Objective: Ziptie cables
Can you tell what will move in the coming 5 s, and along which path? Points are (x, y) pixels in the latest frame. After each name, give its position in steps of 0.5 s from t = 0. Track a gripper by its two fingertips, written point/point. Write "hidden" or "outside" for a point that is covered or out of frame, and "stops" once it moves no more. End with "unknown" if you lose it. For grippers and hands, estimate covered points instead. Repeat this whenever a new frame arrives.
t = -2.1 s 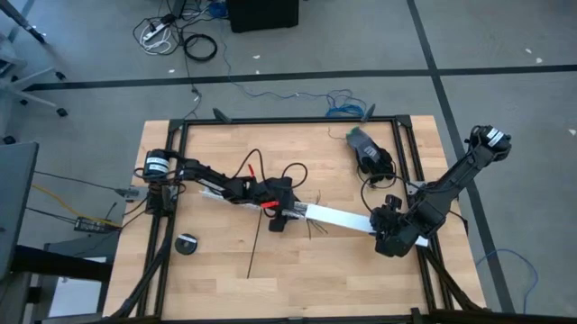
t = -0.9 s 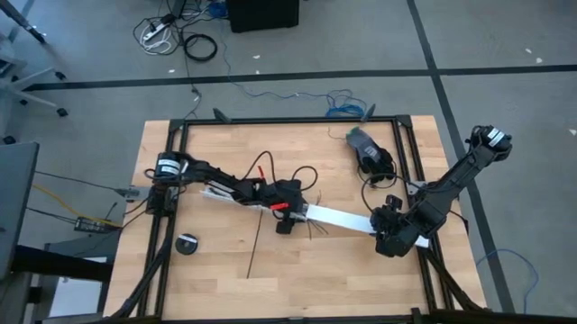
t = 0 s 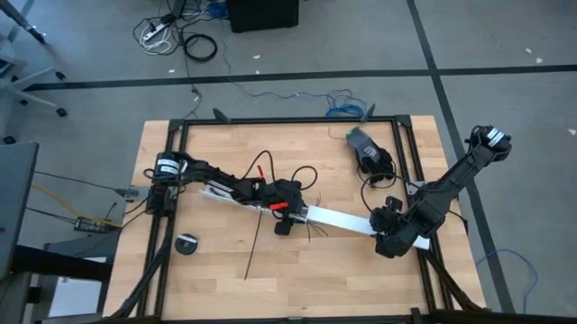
robot's right gripper: (371, 236)/(374, 222) (372, 238)/(374, 224) (371, 238)/(374, 224) (370, 238)/(373, 224) (370, 239)/(373, 225) (370, 238)/(372, 225) (367, 237)/(369, 224) (366, 237)/(368, 221) (352, 233)/(353, 220) (332, 225)/(332, 225) (328, 221)/(328, 221)

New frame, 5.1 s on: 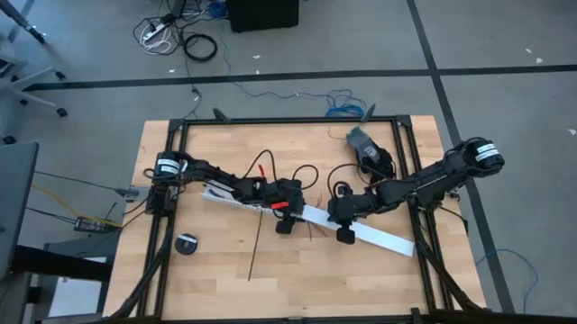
robot's left gripper: (308, 208)/(305, 221) (308, 208)/(305, 221) (309, 208)/(306, 221) (309, 205)/(306, 218) (308, 203)/(305, 220) (305, 201)/(302, 218) (296, 201)/(293, 218) (294, 201)/(291, 217) (296, 202)/(293, 216) stops
robot's right gripper: (327, 220)/(327, 220) (321, 219)/(321, 219) (319, 214)/(319, 214) (316, 213)/(316, 213) (316, 213)/(316, 213) (316, 214)/(316, 214) (316, 214)/(316, 214) (312, 211)/(312, 211) (308, 210)/(308, 210) (304, 210)/(304, 210) (304, 214)/(304, 214)

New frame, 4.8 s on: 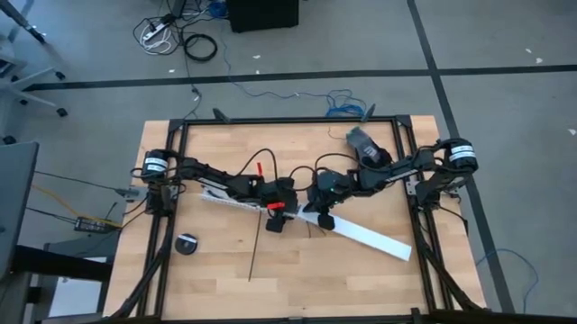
white duct cover: (354, 231) (353, 235) (352, 239) (353, 239) (353, 238) (354, 238) (355, 241) (356, 244) stops
robot's left gripper: (297, 204)/(294, 218) (297, 205)/(293, 219) (299, 207)/(295, 221) (300, 208)/(295, 222) (299, 210)/(295, 222) (300, 210)/(296, 222) (302, 212)/(297, 224) (303, 213)/(298, 225) stops

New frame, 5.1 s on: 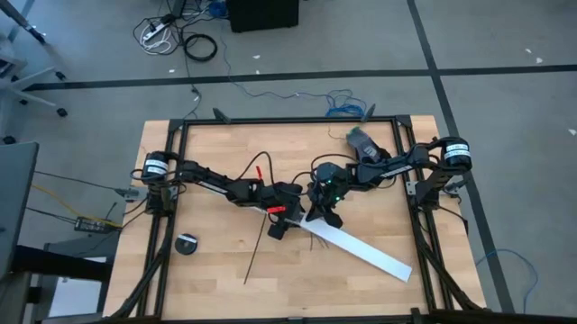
white slotted cable duct: (265, 204) (268, 203) (271, 202) (274, 203) (279, 206) (282, 208) (279, 211) (274, 213) (266, 212) stops
white duct cover: (355, 246) (359, 244) (360, 248) (361, 253) (366, 253) (371, 251) (370, 245) (365, 240) (361, 231) (360, 227) (360, 226)
long black zip tie: (258, 245) (259, 244) (258, 241) (258, 238) (262, 241) (269, 247) (269, 250) (265, 252) stops
robot's left gripper: (307, 214)/(301, 226) (307, 212)/(301, 228) (295, 205)/(289, 220) (287, 200)/(281, 215) (292, 206)/(286, 220) (298, 207)/(292, 222) (293, 208)/(287, 222) (284, 208)/(280, 222) (275, 206)/(274, 220) (273, 209)/(271, 223) (272, 209)/(270, 223)
robot's right gripper: (306, 220)/(306, 220) (308, 220)/(308, 220) (310, 222)/(310, 222) (310, 224)/(310, 224) (311, 225)/(311, 225) (310, 223)/(310, 223) (301, 221)/(301, 221) (305, 209)/(305, 209) (328, 202)/(328, 202) (334, 208)/(334, 202) (329, 210)/(329, 209)

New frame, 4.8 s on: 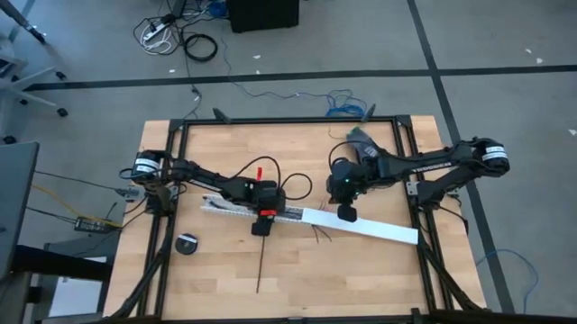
robot's left gripper: (273, 209)/(270, 223) (273, 210)/(271, 223) (275, 210)/(273, 223) (278, 209)/(275, 224) (289, 206)/(285, 224) (294, 209)/(291, 227) stops
robot's right gripper: (328, 203)/(328, 203) (321, 216)/(321, 216) (316, 219)/(316, 219) (316, 220)/(316, 220) (316, 220)/(316, 220) (314, 220)/(314, 220) (312, 220)/(312, 220) (312, 220)/(312, 220) (308, 221)/(308, 221) stops

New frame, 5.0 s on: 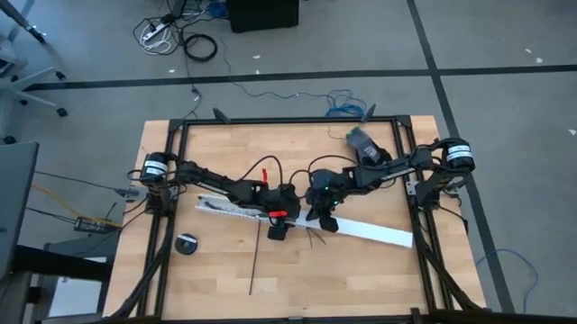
robot's left gripper: (298, 211)/(295, 226) (298, 213)/(295, 226) (297, 215)/(295, 227) (295, 214)/(291, 227) (288, 209)/(283, 227) (284, 210)/(280, 227) (285, 212)/(282, 225) (287, 212)/(284, 225) (288, 212)/(285, 225) (292, 213)/(289, 226) (295, 214)/(292, 227)

